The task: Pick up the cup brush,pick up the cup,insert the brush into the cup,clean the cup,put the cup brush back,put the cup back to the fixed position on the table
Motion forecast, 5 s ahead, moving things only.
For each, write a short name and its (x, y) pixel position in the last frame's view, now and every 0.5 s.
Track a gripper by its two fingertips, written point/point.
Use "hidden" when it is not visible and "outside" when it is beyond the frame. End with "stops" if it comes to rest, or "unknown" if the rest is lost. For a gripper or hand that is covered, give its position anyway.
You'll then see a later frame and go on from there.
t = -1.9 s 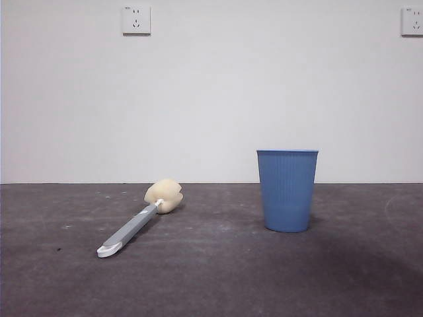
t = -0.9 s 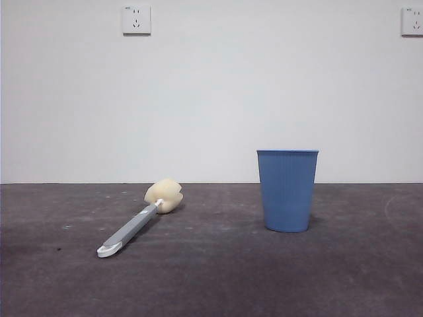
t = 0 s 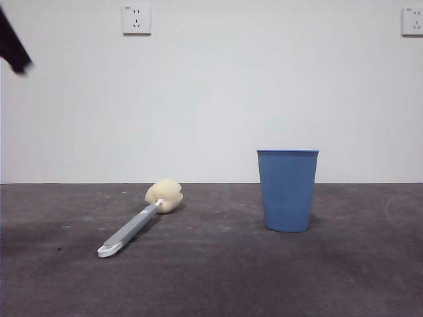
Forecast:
cup brush with grey handle and cream sponge head: (141, 217) (141, 217) (141, 217) (148, 214) (155, 179) (118, 75) (101, 59) (97, 62) (99, 64) (116, 67) (135, 101)
blue ribbed plastic cup: (288, 190) (288, 190) (288, 190) (288, 190) (288, 190) (288, 190) (288, 190) (288, 190) (288, 186) (330, 153) (332, 137)
left gripper: (21, 73)/(30, 67) (93, 169)/(150, 170) (106, 224)/(166, 230) (123, 235)/(142, 242) (117, 195)/(134, 203) (64, 86)/(78, 93) (35, 66)/(46, 72) (30, 68)/(36, 74) (22, 70)/(30, 76) (18, 72)/(24, 79) (13, 98)/(18, 107)
right gripper: outside outside outside outside (407, 5)/(422, 23) (312, 112)/(363, 135) (276, 169)/(331, 183) (259, 180)/(309, 189) (262, 181)/(304, 187) (314, 170)/(338, 163) (329, 167)/(341, 151)

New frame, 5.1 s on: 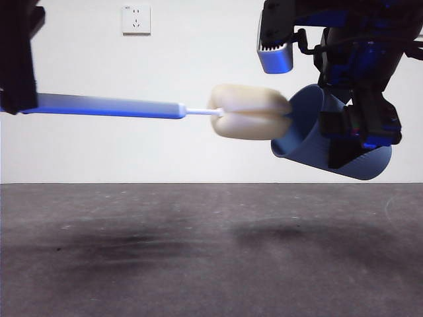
cup brush with grey handle and cream sponge head: (139, 109) (163, 117) (182, 137) (151, 126) (180, 143) (131, 139) (88, 53) (74, 55) (121, 141) (141, 199) (144, 213)
blue ribbed plastic cup: (330, 134) (317, 133) (289, 144) (291, 145) (292, 146) (292, 146) (296, 144) (333, 87) (356, 15) (365, 3) (314, 89)
left gripper: (12, 104)/(17, 114) (88, 114)/(81, 123) (122, 130)/(112, 138) (49, 108)/(40, 117) (120, 136)/(108, 145) (13, 129)/(4, 138) outside outside (82, 148)/(95, 154) (112, 215)/(127, 220) (107, 208)/(160, 206)
right gripper: (331, 167)/(340, 149) (324, 170)/(321, 152) (303, 185)/(299, 163) (305, 188)/(300, 165) (306, 189)/(300, 166) (302, 189)/(299, 166) (300, 186)/(303, 164) (310, 113)/(337, 105) (320, 8)/(370, 0) outside (273, 112)/(319, 120)

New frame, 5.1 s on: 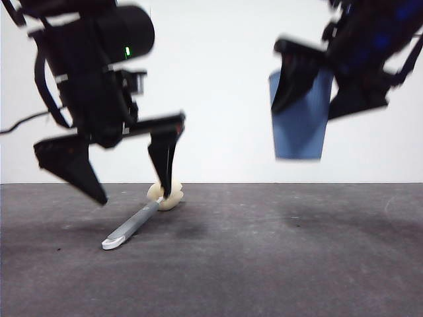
blue ribbed plastic cup: (300, 112) (292, 175) (293, 189) stops
left gripper: (104, 203)/(167, 198) (91, 67)/(150, 41) (48, 24)/(101, 0) (44, 28)/(91, 0) (54, 23)/(83, 2) (59, 19)/(71, 10) outside outside outside outside outside
right gripper: (273, 112)/(319, 120) (267, 173)/(310, 175) (269, 184)/(314, 184) (285, 151)/(344, 158) (355, 64)/(412, 104) (387, 54)/(403, 68) (394, 51)/(402, 59) stops

